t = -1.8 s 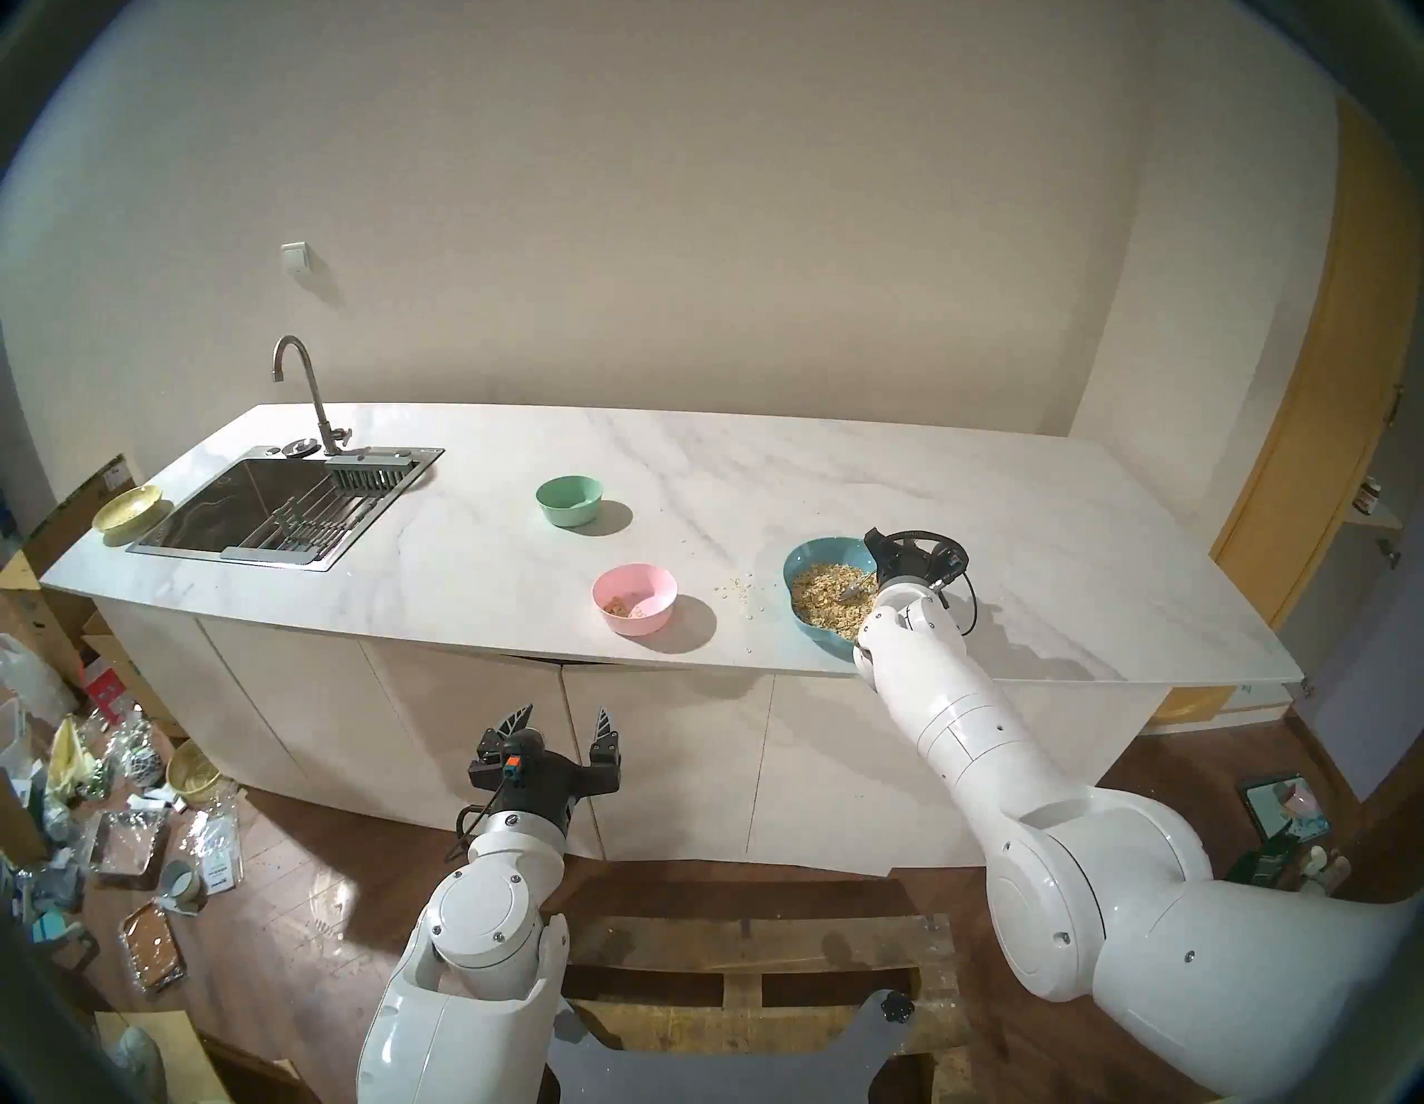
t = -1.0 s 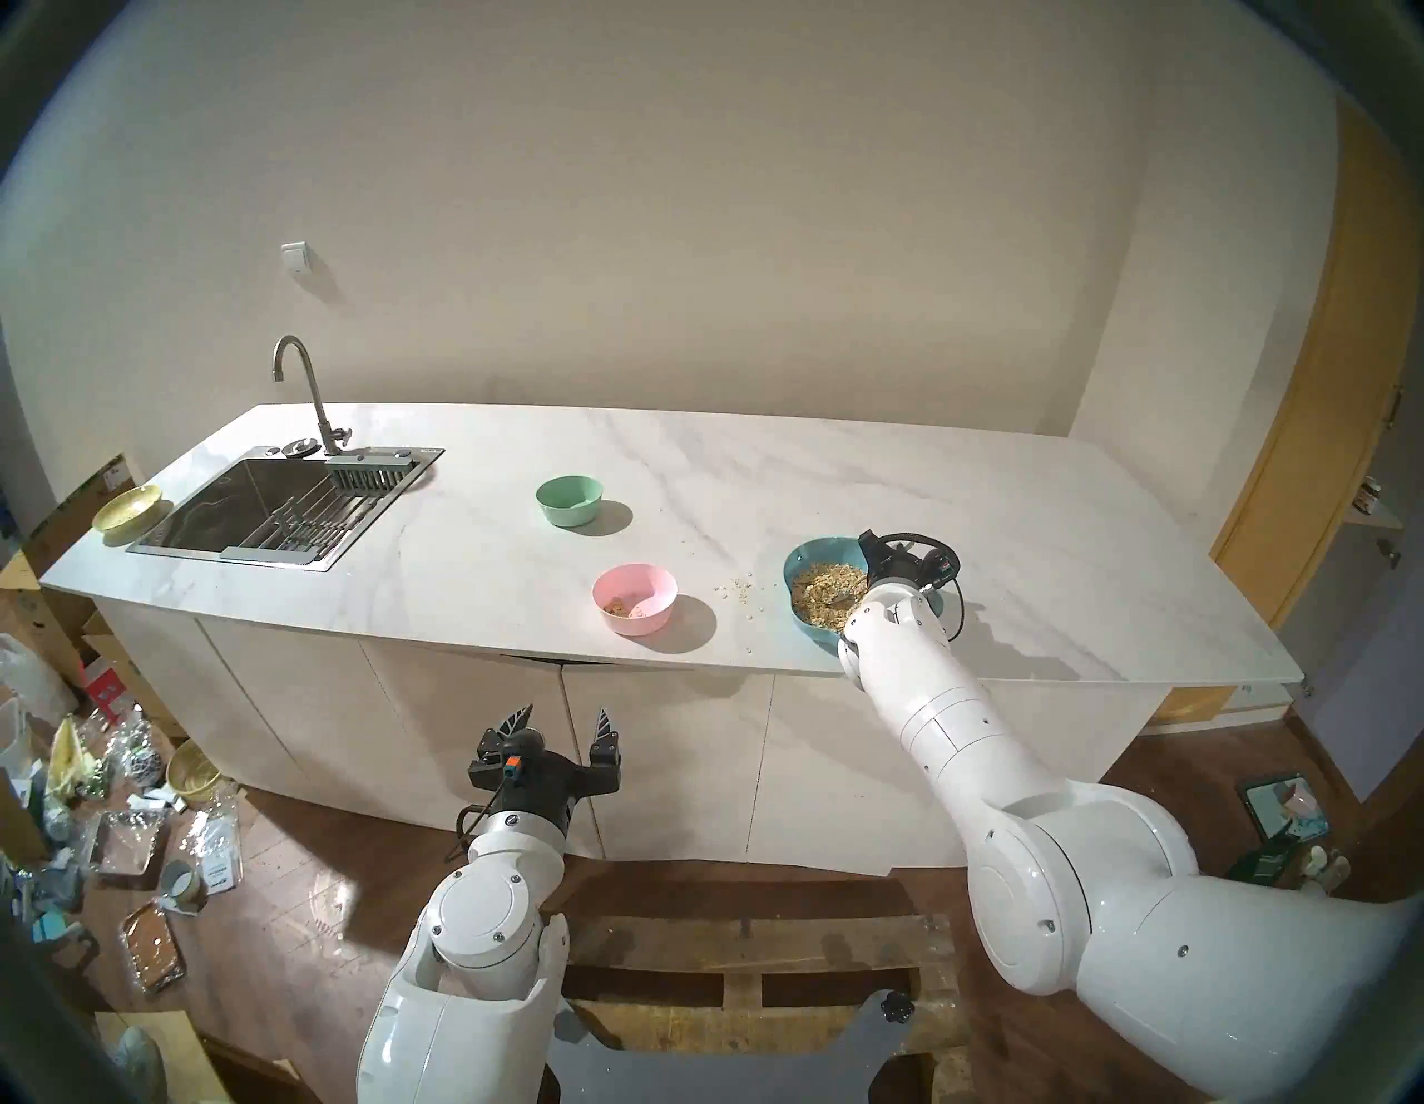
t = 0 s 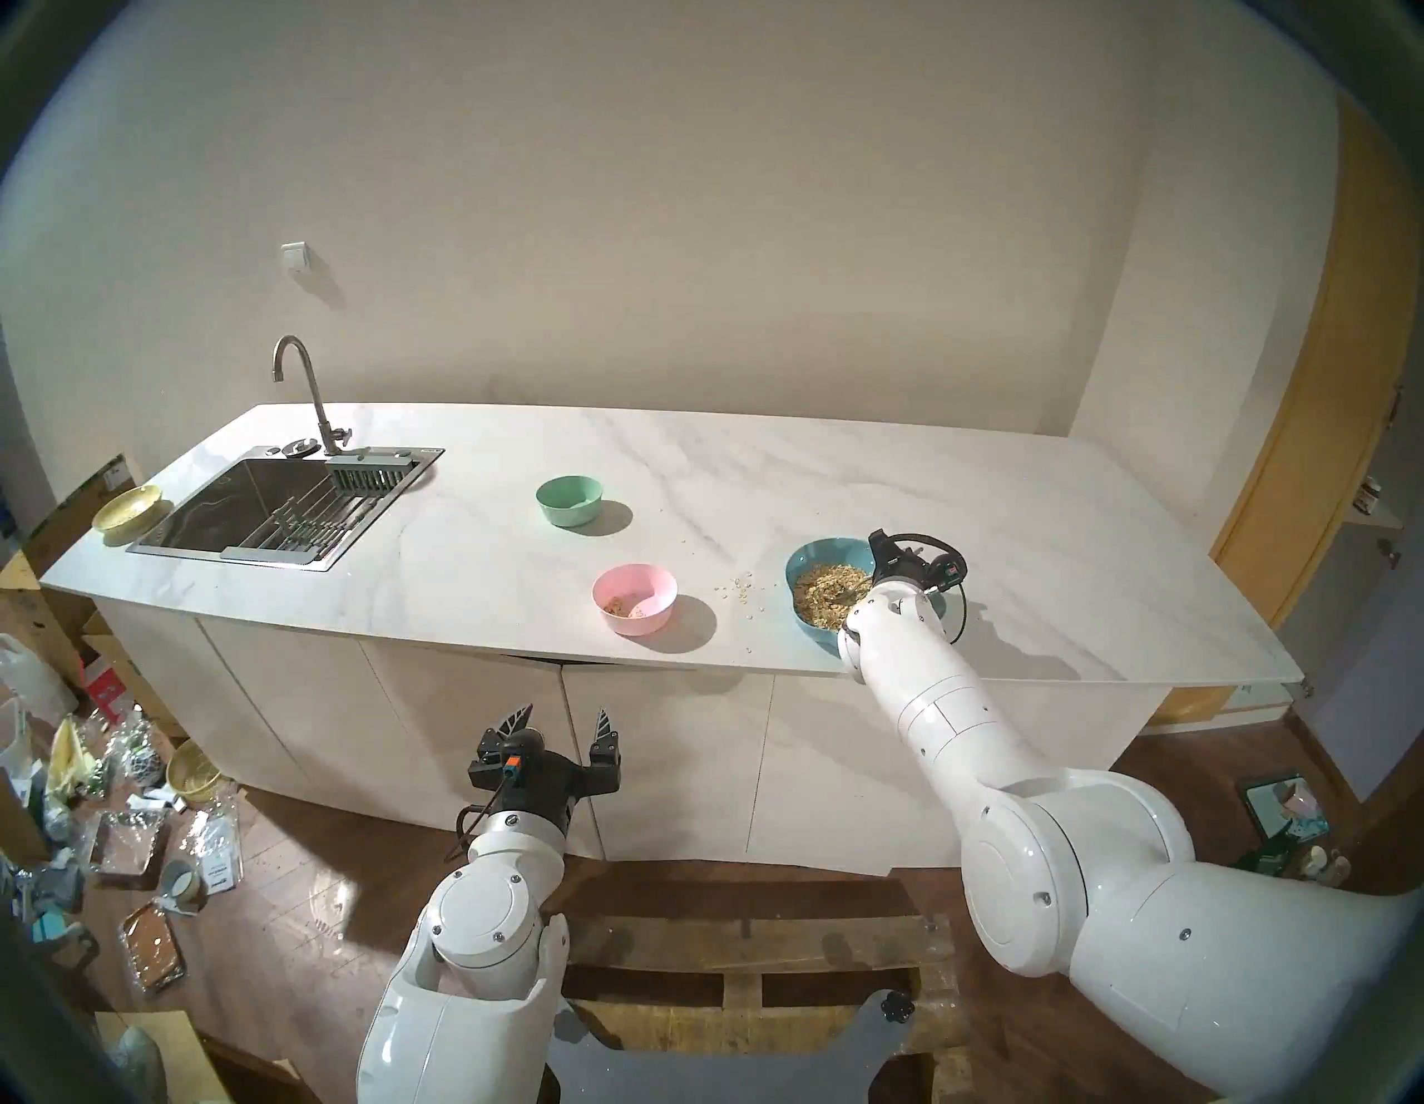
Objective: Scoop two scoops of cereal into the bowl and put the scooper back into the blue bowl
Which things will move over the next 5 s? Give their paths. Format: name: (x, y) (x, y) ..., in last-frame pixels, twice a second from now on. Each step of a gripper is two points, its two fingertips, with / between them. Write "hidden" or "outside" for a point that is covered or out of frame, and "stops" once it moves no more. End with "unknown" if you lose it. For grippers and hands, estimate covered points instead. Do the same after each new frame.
metal spoon: (874, 594) hidden hidden (872, 556) (873, 557) (874, 559) (830, 552) (785, 546) (743, 542) (711, 550) (681, 553)
robot's right gripper: (906, 559)/(905, 557) (892, 564)/(890, 562) (894, 554)/(893, 553) (905, 535)/(905, 533) (919, 554)/(919, 552) (904, 543)/(904, 541) (882, 520)/(881, 518) (824, 512)/(823, 510) (788, 517)/(787, 516) (753, 527)/(752, 525) (725, 523)/(724, 521)

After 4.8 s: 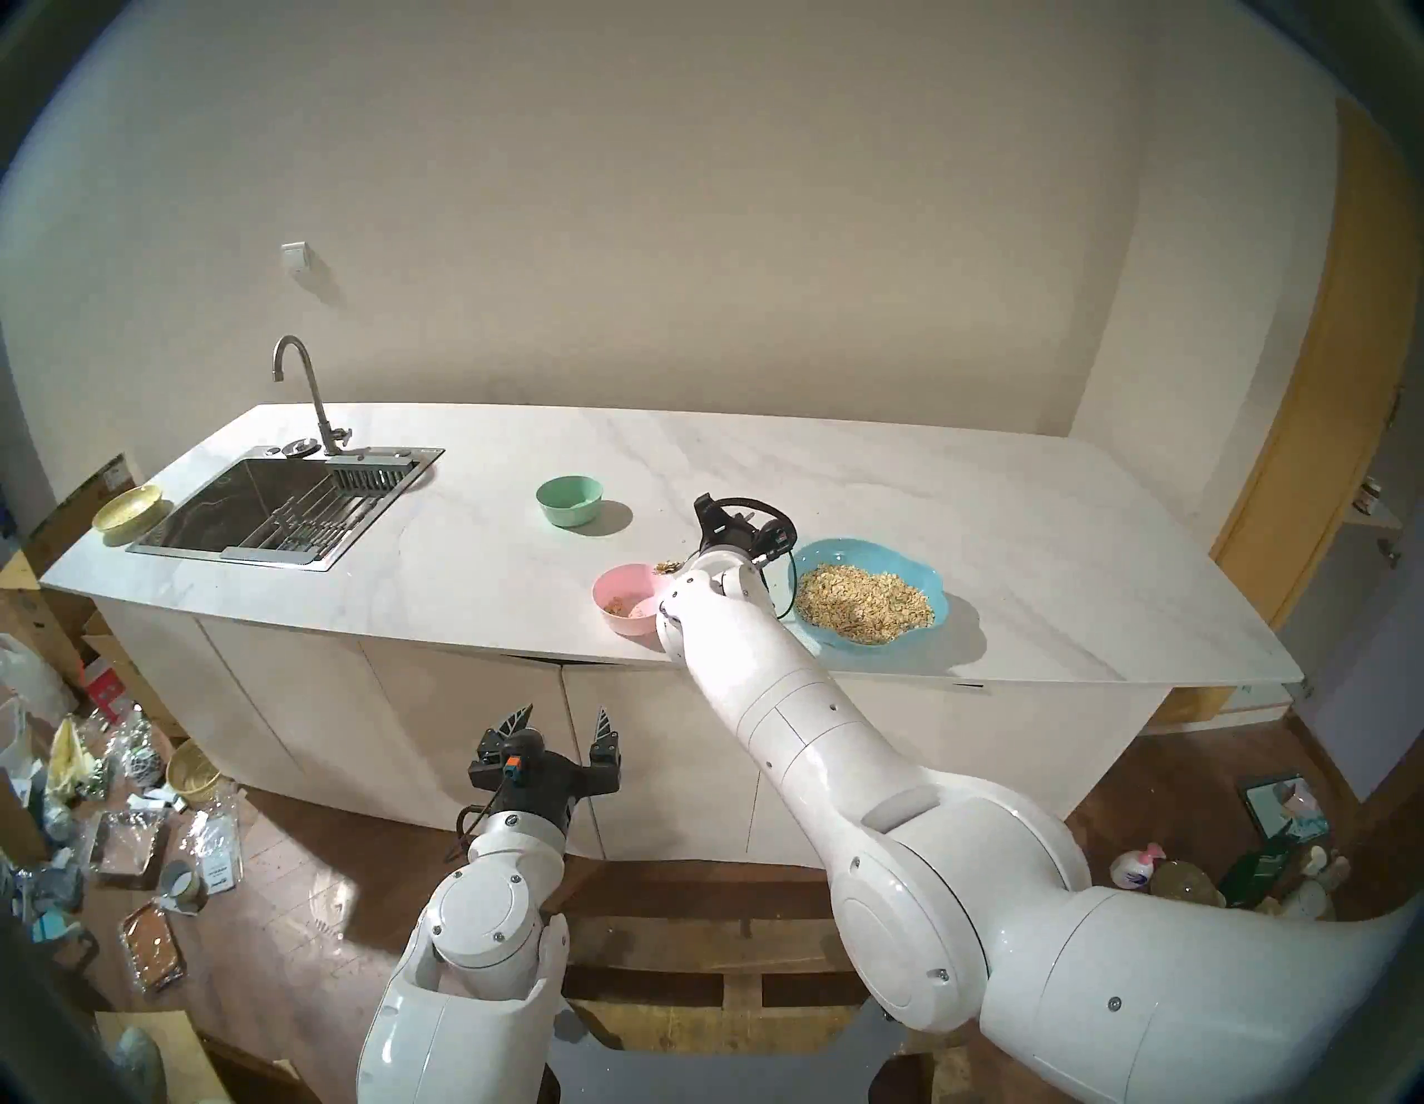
metal spoon: (692, 554) (665, 552) (643, 552) (650, 555) (657, 557) (672, 531) (734, 484) (860, 492) (941, 515) (928, 512) (924, 553)
robot's right gripper: (736, 526)/(735, 524) (701, 514)/(700, 512) (669, 499)/(667, 498) (659, 492)/(657, 492) (683, 536)/(681, 535) (656, 482)/(654, 482) (731, 442)/(729, 441) (907, 456)/(906, 455) (986, 487)/(985, 486) (946, 469)/(945, 468) (954, 511)/(953, 509)

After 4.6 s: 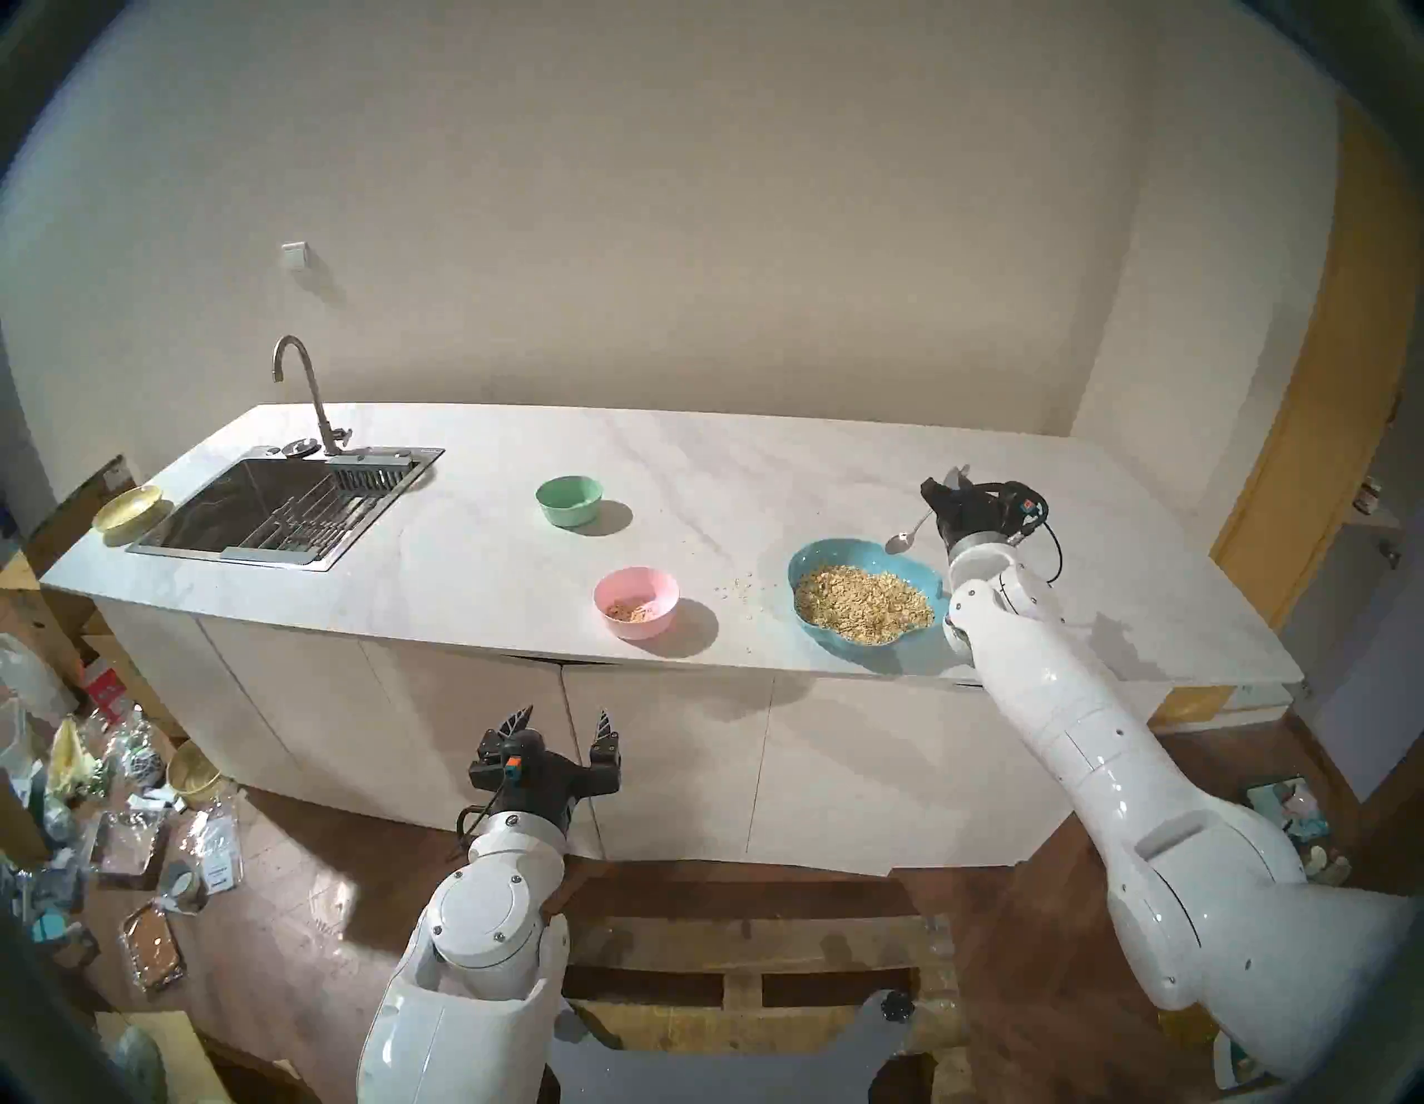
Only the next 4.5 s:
metal spoon: (926, 512) (923, 563) (910, 563) (903, 570) (898, 586) stops
robot's right gripper: (954, 476)/(952, 475) (951, 520)/(949, 519) (934, 520)/(932, 519) (930, 515)/(928, 514) (945, 523)/(900, 497) (953, 504)/(901, 490) (989, 518)/(928, 517) (1009, 564)/(947, 561) (1029, 553)/(964, 547) (1034, 549)/(968, 542)

